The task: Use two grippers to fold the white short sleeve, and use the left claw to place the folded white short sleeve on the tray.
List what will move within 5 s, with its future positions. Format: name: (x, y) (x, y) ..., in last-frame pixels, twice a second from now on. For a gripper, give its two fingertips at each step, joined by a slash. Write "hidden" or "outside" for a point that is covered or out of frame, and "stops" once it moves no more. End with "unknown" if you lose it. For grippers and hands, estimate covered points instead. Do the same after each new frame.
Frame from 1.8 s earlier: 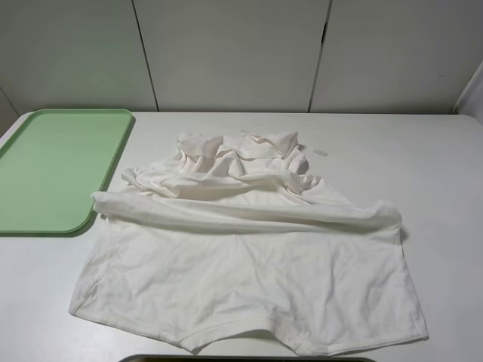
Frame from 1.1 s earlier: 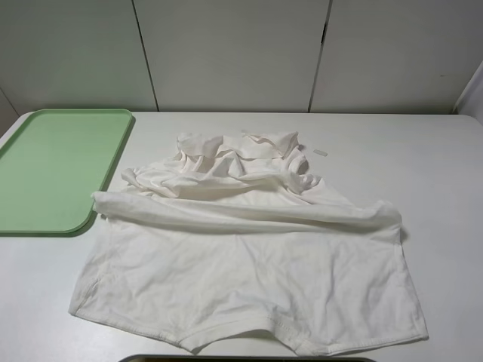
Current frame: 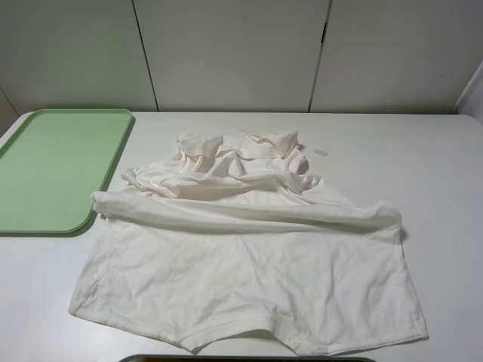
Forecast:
left gripper: outside outside outside (91, 232)/(95, 202) (105, 227)/(112, 202) (116, 220)/(125, 199) (127, 218)/(135, 198) (123, 220)/(132, 201) (118, 239)/(125, 223) (123, 239)/(130, 223) (126, 235)/(133, 220)
right gripper: outside outside outside (338, 225)/(315, 217) (352, 225)/(331, 219) (371, 230)/(351, 226) (383, 241)/(363, 238) (376, 246)/(357, 244) (371, 247)/(352, 244) (368, 250)/(351, 248) (360, 249)/(348, 245)

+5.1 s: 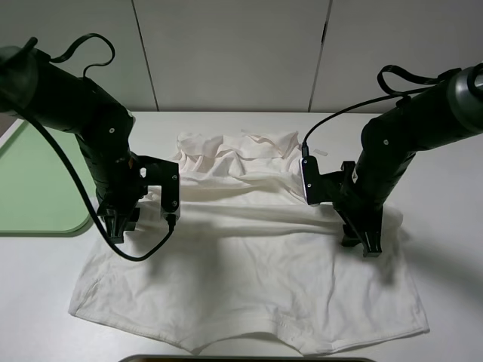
white short-sleeve shirt: (248, 251) (248, 247) (248, 247) (248, 233) (252, 206) (250, 162) (241, 117) (234, 88) (231, 72) (233, 77) (236, 85)
left gripper: (126, 233)/(132, 218) (125, 221)/(131, 216) (125, 219)/(130, 216) (118, 188)/(124, 184) (100, 158)/(106, 154) (64, 126)/(71, 121) (26, 57)/(33, 51) outside outside outside outside
right gripper: (356, 247)/(347, 243) (350, 234)/(344, 231) (352, 228)/(346, 225) (359, 203)/(353, 200) (375, 181)/(369, 177) (391, 145)/(385, 141) (402, 101)/(395, 96) (415, 41)/(408, 36) outside outside outside

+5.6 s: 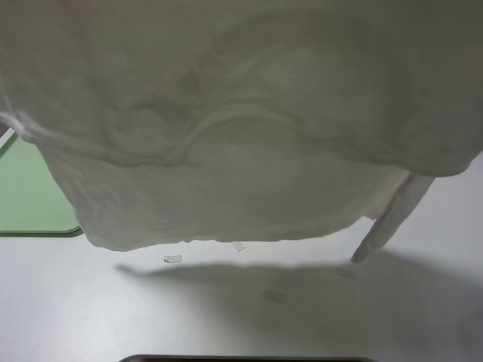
white short-sleeve shirt: (240, 94) (241, 119) (241, 143) (257, 136) (273, 130) (278, 146) (284, 165) (290, 175) (299, 184) (299, 185) (300, 189)
left gripper: outside outside outside outside (138, 69)/(142, 64) (150, 100)/(154, 95) (159, 141)/(162, 135) (161, 160)/(164, 152) (169, 182)/(173, 156) (173, 174)/(176, 147) (172, 144)/(172, 113)
right gripper: outside outside outside outside (392, 59)/(387, 54) (386, 86)/(382, 81) (394, 121)/(390, 116) (404, 151)/(400, 143) (411, 168)/(411, 147) (420, 155)/(420, 132) (440, 104)/(448, 78)

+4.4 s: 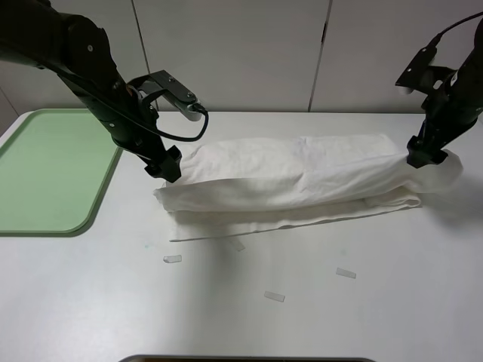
left gripper: (172, 180)/(176, 154) (177, 148)/(178, 120) (143, 130)/(140, 86) (65, 110)/(39, 47) outside outside outside outside outside outside outside
right gripper: (414, 167)/(414, 144) (441, 109)/(447, 85) (429, 90)/(446, 54) (437, 121)/(456, 68) (442, 134)/(472, 86) (439, 135)/(481, 117) (438, 138)/(481, 125) (436, 148)/(481, 138) (423, 139)/(481, 131) (411, 130)/(474, 123) (396, 154)/(450, 144)

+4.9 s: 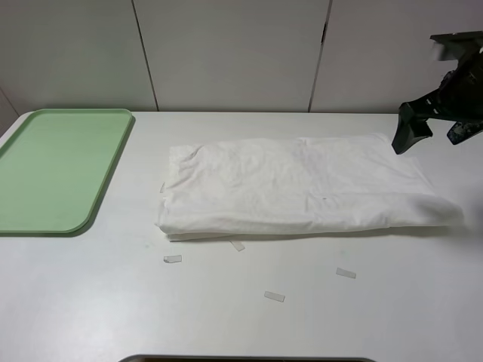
white short-sleeve shirt: (300, 189) (300, 189) (300, 189) (300, 189) (305, 189) (316, 189) (346, 182) (375, 176) (384, 180) (371, 185) (359, 187)
right gripper: (397, 152)/(453, 142) (393, 157)/(442, 149) (393, 178)/(438, 171) (392, 187)/(434, 182) (397, 185)/(411, 183) (410, 182)/(415, 180) (445, 158)/(449, 156) (475, 134)/(477, 133) (475, 143)/(478, 141) (440, 149)/(444, 148) (403, 159)/(407, 158)

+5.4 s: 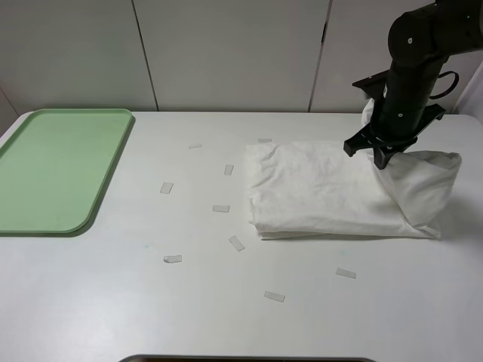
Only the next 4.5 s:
white short-sleeve shirt: (352, 187) (344, 188) (340, 189) stops
right gripper: (380, 168)/(383, 167) (361, 160)/(394, 149) (366, 149)/(421, 131) (415, 141)/(462, 126) (450, 140)/(481, 128) outside outside outside outside outside

